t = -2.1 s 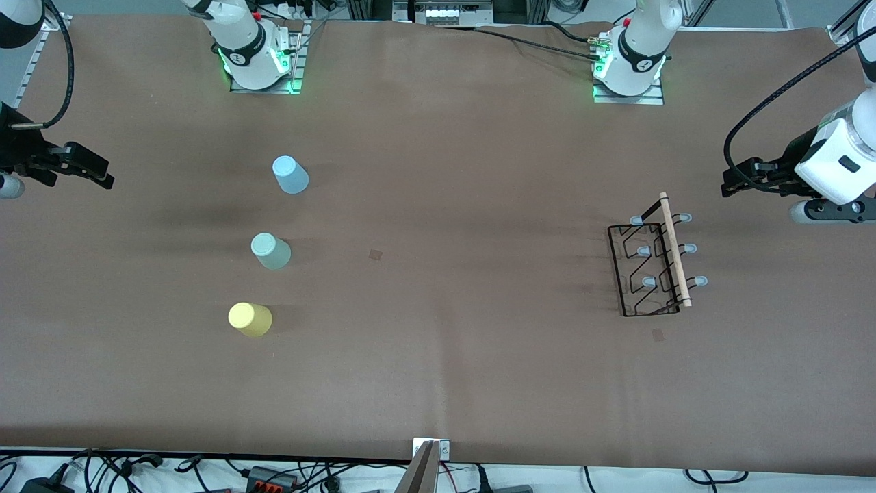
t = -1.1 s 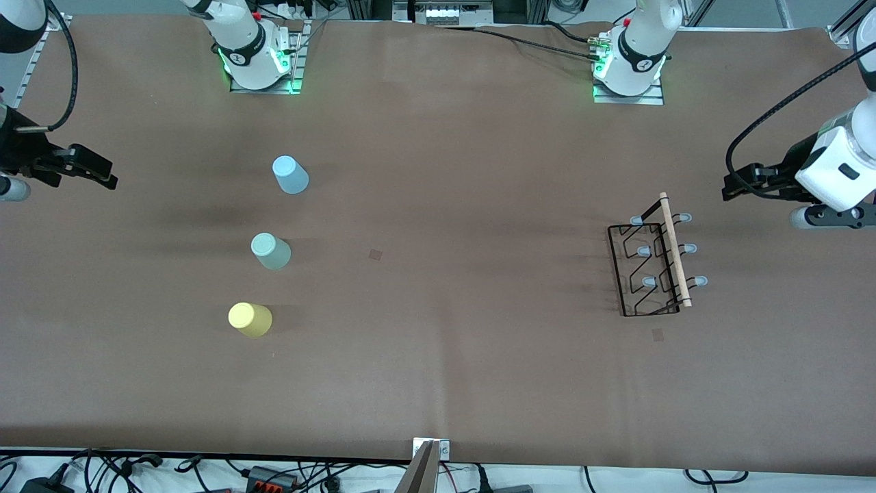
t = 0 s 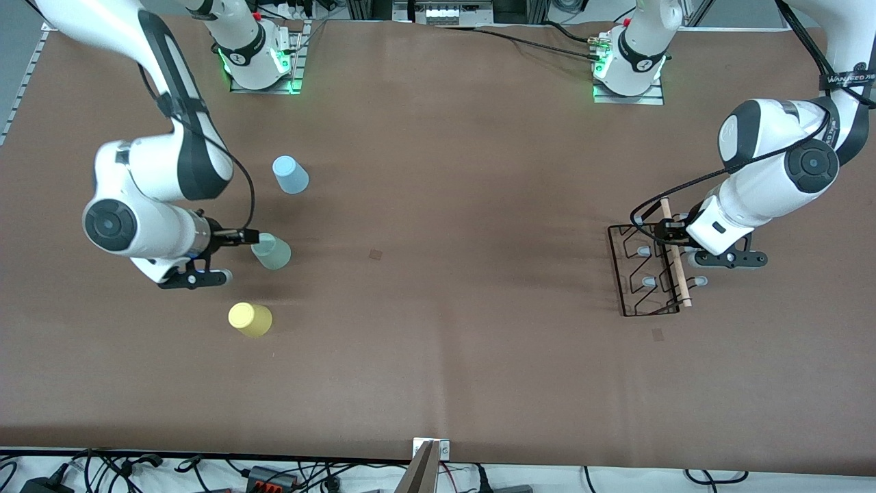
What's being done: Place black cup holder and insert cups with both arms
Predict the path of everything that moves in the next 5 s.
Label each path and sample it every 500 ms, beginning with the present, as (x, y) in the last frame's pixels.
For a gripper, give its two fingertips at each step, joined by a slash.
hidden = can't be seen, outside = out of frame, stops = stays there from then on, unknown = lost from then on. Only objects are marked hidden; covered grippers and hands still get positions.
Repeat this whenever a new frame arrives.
black wire cup holder with wooden handle: (654, 260) (654, 260) (638, 260) (570, 246) (467, 243) (425, 251) (418, 251) stops
pale green cup: (271, 251) (271, 251) (271, 251) (271, 251) (265, 257) (252, 264) (249, 265) (261, 259) (321, 231) (348, 224) (366, 224)
robot's left gripper: (659, 242)/(689, 242) (656, 241)/(681, 241) (648, 241)/(655, 240) (571, 222)/(579, 221) (459, 219)/(467, 218) (414, 225)/(421, 225) (404, 228)/(412, 227) (461, 249)/(491, 245) (572, 267)/(617, 263) (704, 248)/(760, 245) (742, 191)/(798, 190)
robot's right gripper: (213, 242)/(253, 240) (233, 249)/(269, 252) (245, 243)/(280, 245) (246, 242)/(281, 245) (251, 248)/(275, 250) (232, 253)/(259, 255) (232, 253)/(259, 255) (236, 248)/(263, 249) (303, 220)/(330, 218) (359, 195)/(387, 194) (363, 198)/(390, 197)

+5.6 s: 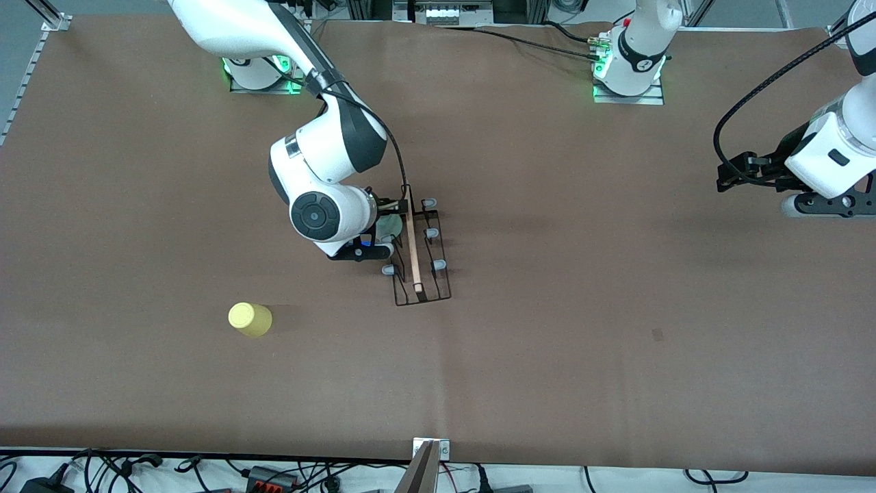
yellow cup: (250, 319) (250, 319) (250, 319) (250, 319) (248, 320) (260, 315) (321, 292) (381, 281) (389, 277) stops
robot's left gripper: (720, 187)/(775, 187) (734, 190)/(788, 188) (741, 191)/(794, 187) (734, 187)/(787, 185) (733, 184)/(786, 181) (735, 185)/(788, 182) (737, 184)/(791, 181) stops
robot's right gripper: (359, 207)/(395, 206) (280, 242)/(322, 249) (227, 305)/(265, 315) (217, 313)/(255, 319) (226, 314)/(257, 319) (236, 310)/(263, 313) (302, 283)/(332, 282) (359, 272)/(389, 271) (370, 267)/(400, 266) stops

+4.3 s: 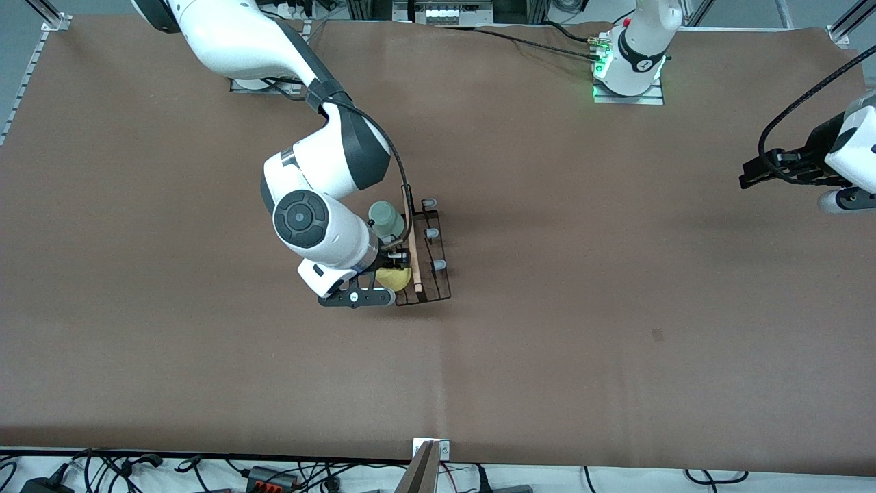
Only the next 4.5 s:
robot's right gripper: (371, 267)/(400, 266) (372, 268)/(400, 268) (357, 272)/(399, 271) (300, 277)/(345, 280) (205, 288)/(252, 292) (94, 269)/(139, 278) (40, 231)/(92, 235) (58, 209)/(107, 213) (56, 199)/(108, 202) (55, 196)/(107, 197)

